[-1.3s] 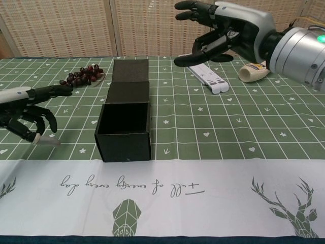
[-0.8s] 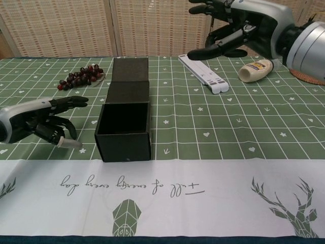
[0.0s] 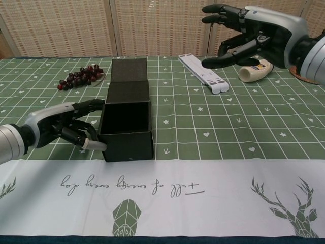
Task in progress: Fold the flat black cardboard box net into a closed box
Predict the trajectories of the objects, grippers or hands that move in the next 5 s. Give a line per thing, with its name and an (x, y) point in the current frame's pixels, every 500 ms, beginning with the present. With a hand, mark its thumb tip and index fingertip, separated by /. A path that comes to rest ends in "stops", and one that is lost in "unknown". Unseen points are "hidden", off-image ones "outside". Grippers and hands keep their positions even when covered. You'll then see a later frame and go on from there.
black cardboard box: (127, 113) (129, 112) (123, 105) (123, 99) (132, 98) (131, 108) (124, 125) (122, 128) (120, 131) (123, 129) (124, 128)
left robot hand: (106, 147)/(107, 103) (111, 144)/(109, 105) (101, 137)/(102, 97) (90, 135)/(100, 85) (94, 143)/(109, 88) (102, 146)/(108, 96) (101, 141)/(99, 100) (100, 140)/(99, 103) (89, 139)/(91, 91) (59, 136)/(71, 81) (45, 133)/(61, 74)
right robot hand: (202, 64)/(202, 10) (205, 79)/(206, 29) (201, 92)/(203, 48) (176, 94)/(176, 56) (149, 85)/(148, 52) (125, 78)/(129, 47) (103, 88)/(109, 54) (112, 120)/(102, 70) (120, 131)/(102, 77) (136, 135)/(108, 97) (141, 136)/(117, 110)

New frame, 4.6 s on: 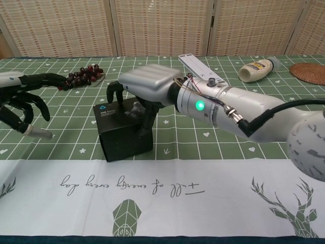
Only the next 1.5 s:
black cardboard box: (123, 129) (124, 128) (129, 123) (129, 123)
left robot hand: (52, 136)/(67, 80) (43, 133)/(60, 72) (26, 120)/(40, 57) outside
right robot hand: (139, 136)/(110, 102) (142, 136)/(119, 112) (165, 103)/(148, 80) (287, 76)/(269, 44)

